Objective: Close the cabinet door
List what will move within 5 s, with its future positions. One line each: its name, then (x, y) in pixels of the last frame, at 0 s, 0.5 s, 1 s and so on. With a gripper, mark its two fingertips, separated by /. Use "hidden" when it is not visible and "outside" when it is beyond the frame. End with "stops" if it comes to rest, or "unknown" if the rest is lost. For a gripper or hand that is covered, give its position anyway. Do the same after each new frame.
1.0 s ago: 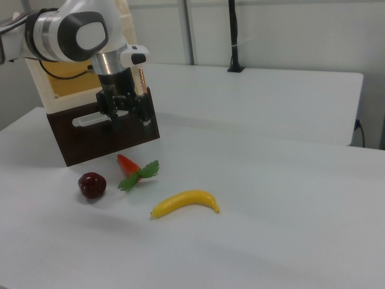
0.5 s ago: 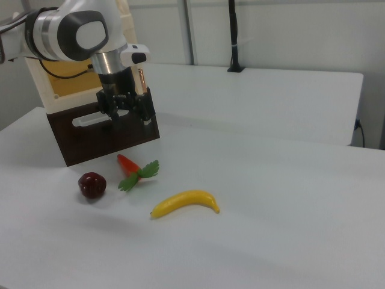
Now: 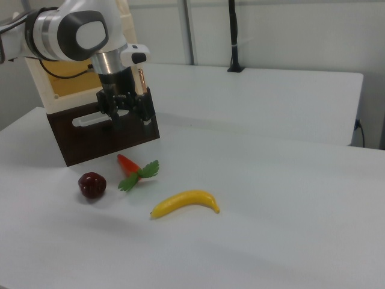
cream cabinet door with copper handle: (134, 72) (134, 72) (134, 72) (134, 72) (134, 72) (123, 71) (107, 71) (92, 70) (90, 68) stops
gripper: (147, 132)/(121, 128) (139, 135)/(131, 134) (135, 125)/(135, 125) (144, 67)/(144, 67) (161, 40)/(161, 40) (145, 48)/(144, 48) (117, 58)/(117, 58) (80, 59)/(80, 59) (61, 60)/(61, 60) (61, 53)/(61, 53) (66, 64)/(66, 64)

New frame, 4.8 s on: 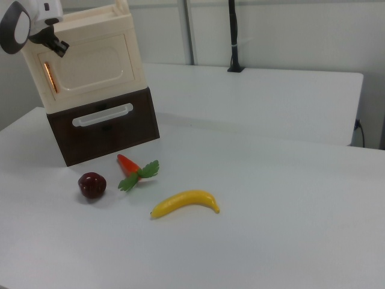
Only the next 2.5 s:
gripper: (62, 54)/(62, 54) (88, 86)/(88, 86) (116, 125)/(116, 125) (108, 137)/(106, 137) (119, 139)/(100, 136) (121, 136)/(96, 131)

